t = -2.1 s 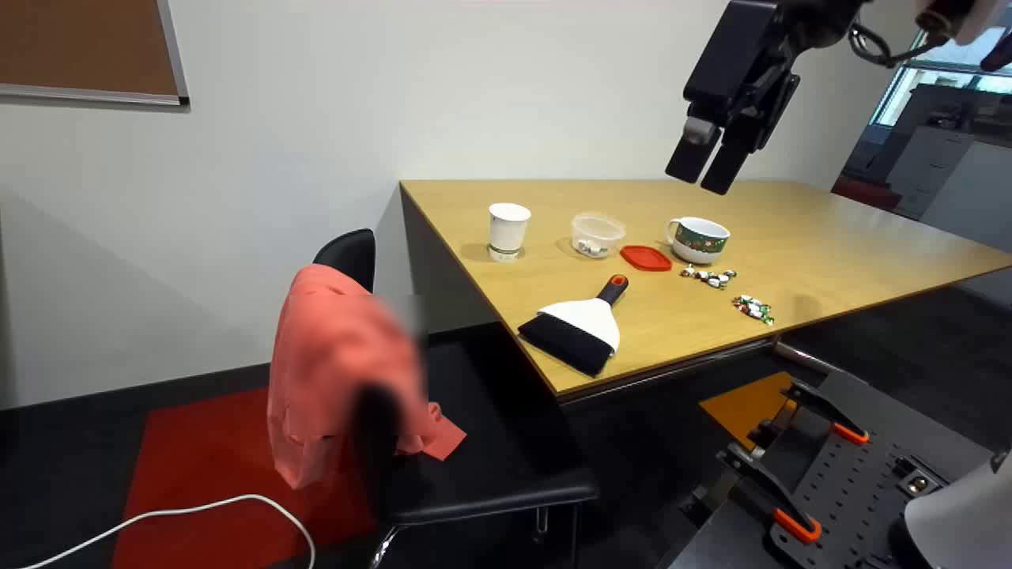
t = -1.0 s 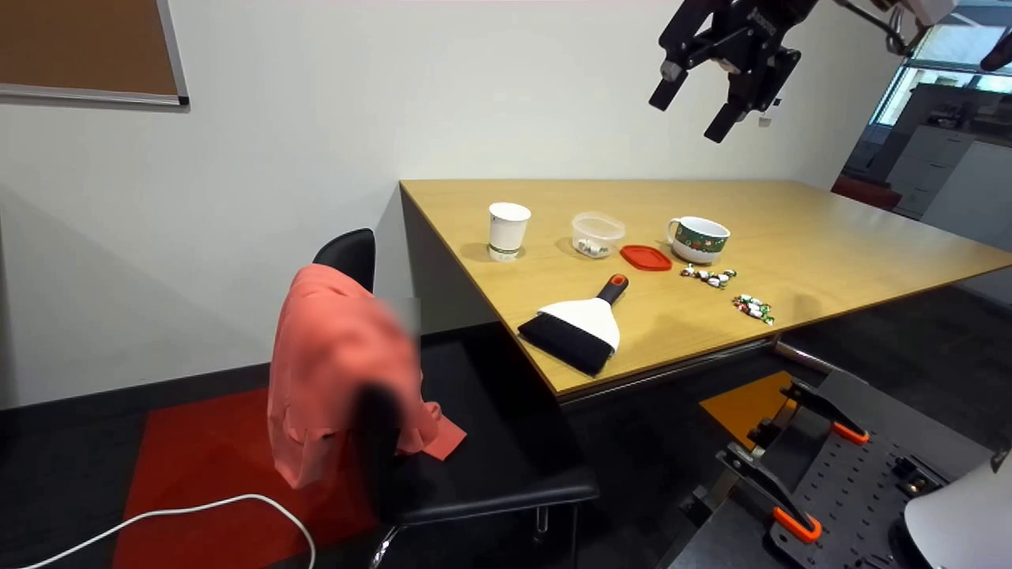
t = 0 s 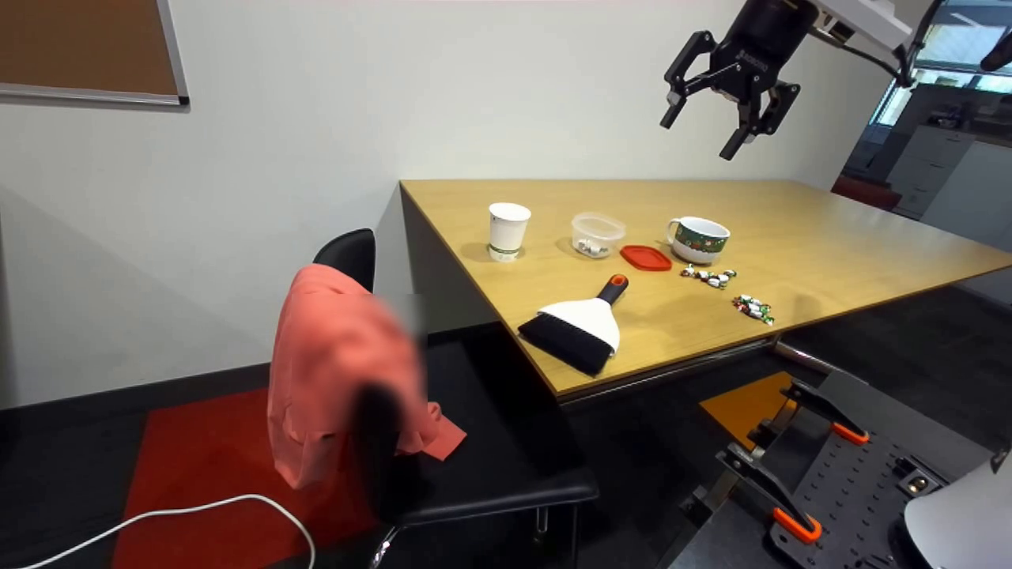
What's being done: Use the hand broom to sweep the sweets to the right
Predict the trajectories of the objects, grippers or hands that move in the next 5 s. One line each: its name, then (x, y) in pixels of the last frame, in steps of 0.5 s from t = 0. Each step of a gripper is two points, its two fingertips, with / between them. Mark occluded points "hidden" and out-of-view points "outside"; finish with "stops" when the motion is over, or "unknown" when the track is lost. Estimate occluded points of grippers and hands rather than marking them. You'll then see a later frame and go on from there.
gripper: (720, 157)/(667, 128) (720, 189)/(670, 160) (690, 229)/(646, 200) (681, 245)/(637, 218) (679, 247)/(635, 221) (662, 265)/(619, 242) (652, 283)/(611, 262) (639, 294)/(600, 270) (631, 300)/(593, 277) (627, 306)/(589, 283) (625, 307)/(587, 286)

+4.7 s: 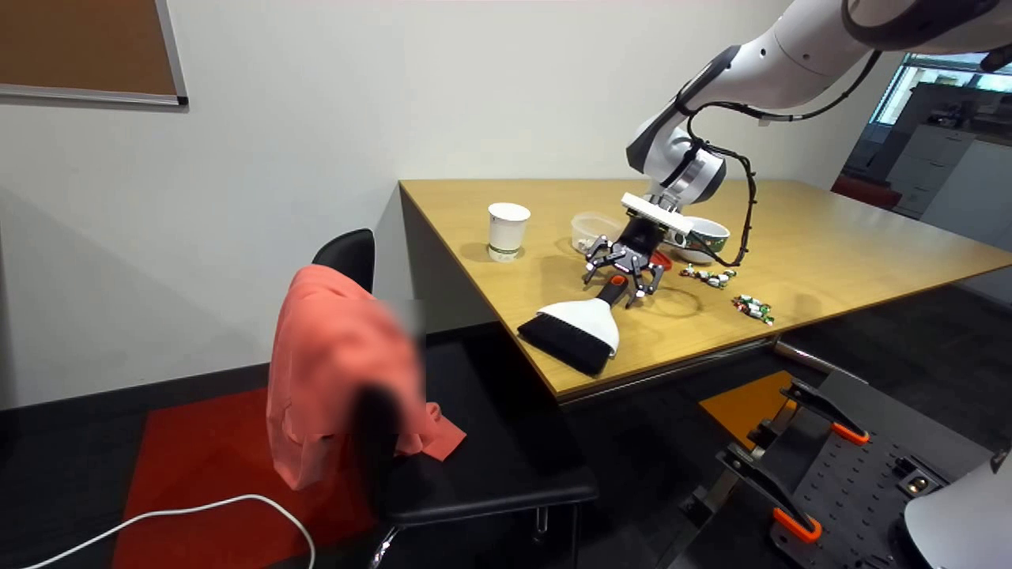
black and white hand broom: (577, 327) (577, 327) (575, 326) (576, 314) (592, 282) (626, 264) (663, 264) (701, 264) (718, 265) (726, 267) (734, 268)
gripper: (625, 307)/(588, 285) (624, 307)/(587, 287) (613, 306)/(596, 298) (612, 297)/(596, 289) (635, 255)/(619, 246) (675, 239)/(659, 229) (719, 245)/(704, 235) (762, 246)/(748, 236) (768, 250)/(754, 240) (768, 252)/(754, 242) (788, 253)/(775, 244)

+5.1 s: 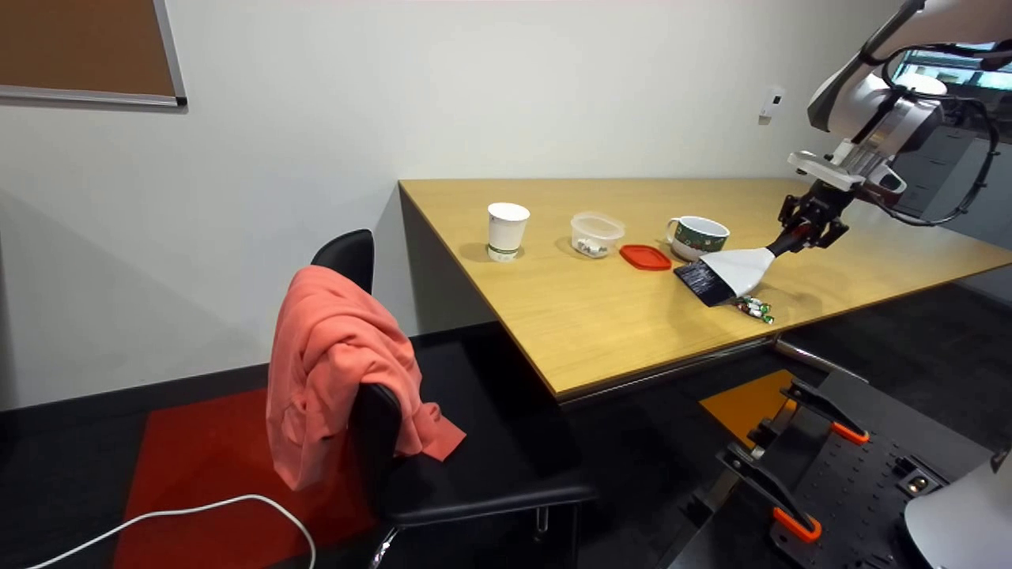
black and white hand broom: (735, 269) (766, 273) (769, 268) (764, 260) (740, 250) (742, 276) (749, 291) (758, 294) (771, 294) (793, 287) (801, 282)
gripper: (793, 254)/(780, 245) (829, 264)/(817, 256) (848, 258)/(839, 249) (828, 249)/(817, 242) (802, 236)/(790, 229) (794, 255)/(778, 249) (800, 264)/(782, 257) (800, 267)/(782, 261) (814, 270)/(796, 263) (842, 257)/(824, 250) (850, 256)/(833, 250)

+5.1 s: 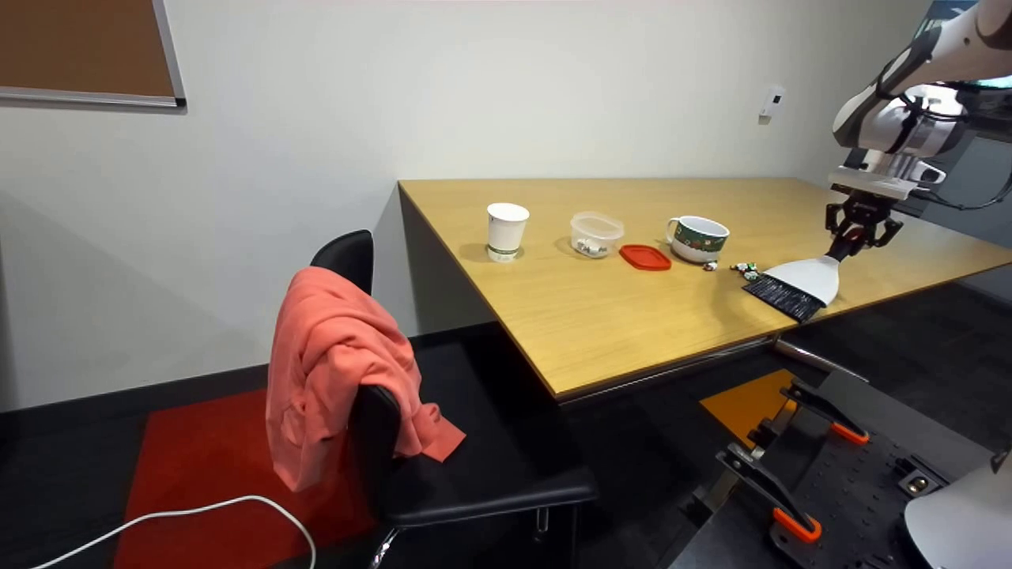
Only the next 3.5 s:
black and white hand broom: (802, 281) (816, 279) (791, 273) (758, 262) (727, 257) (673, 271) (645, 283) (629, 291)
gripper: (852, 257)/(834, 250) (873, 255)/(856, 248) (846, 254)/(830, 247) (811, 246)/(796, 240) (780, 242)/(764, 236) (725, 257)/(711, 250) (690, 284)/(679, 274) (696, 295)/(677, 276)

